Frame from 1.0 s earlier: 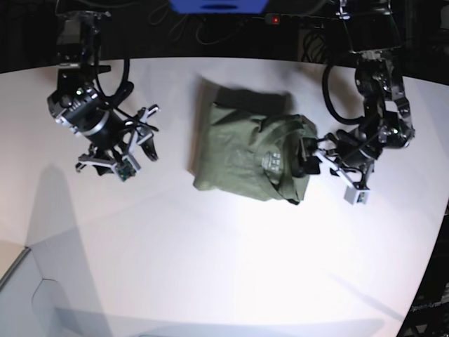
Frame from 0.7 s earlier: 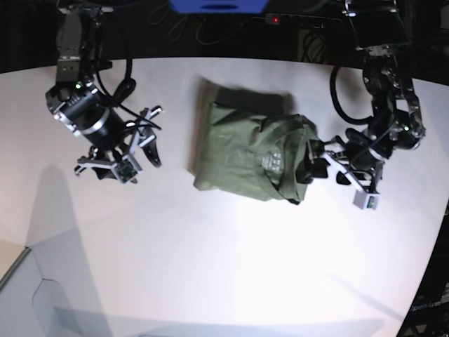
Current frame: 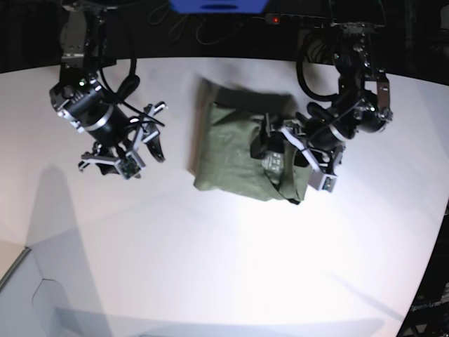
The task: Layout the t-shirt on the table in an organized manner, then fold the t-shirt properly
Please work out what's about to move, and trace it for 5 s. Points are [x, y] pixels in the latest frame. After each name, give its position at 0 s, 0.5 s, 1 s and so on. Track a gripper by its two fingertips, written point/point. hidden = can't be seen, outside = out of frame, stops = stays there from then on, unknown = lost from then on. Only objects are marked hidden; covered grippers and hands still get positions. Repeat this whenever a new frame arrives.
green t-shirt: [251, 151] [251, 151] [251, 151] [259, 154] [283, 159] [298, 161] [304, 160] [310, 159] [309, 157] [296, 157] [265, 165]
robot's left gripper: [292, 165]/[255, 155] [279, 157]/[264, 154] [273, 168]/[272, 168] [306, 191]/[305, 191] [332, 192]/[331, 192] [343, 164]/[342, 164] [352, 164]/[349, 165] [366, 178]/[347, 181] [376, 173]/[348, 182] [342, 180]/[318, 181] [290, 204]/[284, 200]
robot's right gripper: [161, 162]/[141, 175] [161, 160]/[141, 174] [160, 160]/[140, 174] [160, 160]/[140, 174] [174, 151]/[154, 166] [175, 151]/[156, 166] [173, 151]/[154, 166] [174, 151]/[155, 166] [174, 152]/[155, 167] [171, 152]/[152, 167] [129, 157]/[109, 169]

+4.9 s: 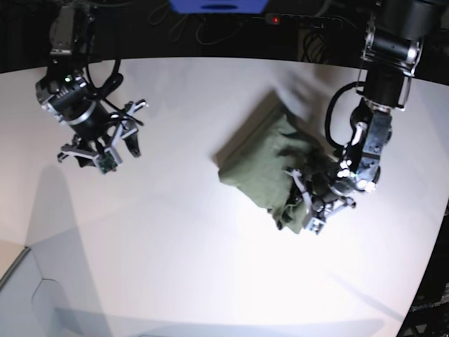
green t-shirt: [274, 166] [208, 159] [200, 158] [201, 160] [201, 161] [201, 162] [202, 162] [200, 164] stops
robot's left gripper: [299, 200]/[293, 197] [204, 206]/[202, 198] [196, 203]/[194, 192] [190, 243]/[182, 212] [245, 271]/[230, 243] [378, 192]/[378, 192] [402, 115]/[402, 115] [395, 71]/[395, 70] [369, 30]/[369, 30] [321, 29]/[321, 29] [320, 31]/[319, 31]
robot's right gripper: [139, 157]/[118, 169] [93, 138]/[72, 146] [88, 130]/[67, 137] [89, 130]/[69, 137] [105, 132]/[84, 140] [137, 167]/[136, 167] [201, 134]/[201, 135] [161, 141]/[160, 141] [99, 77]/[99, 77] [93, 67]/[93, 67] [128, 1]/[127, 1]

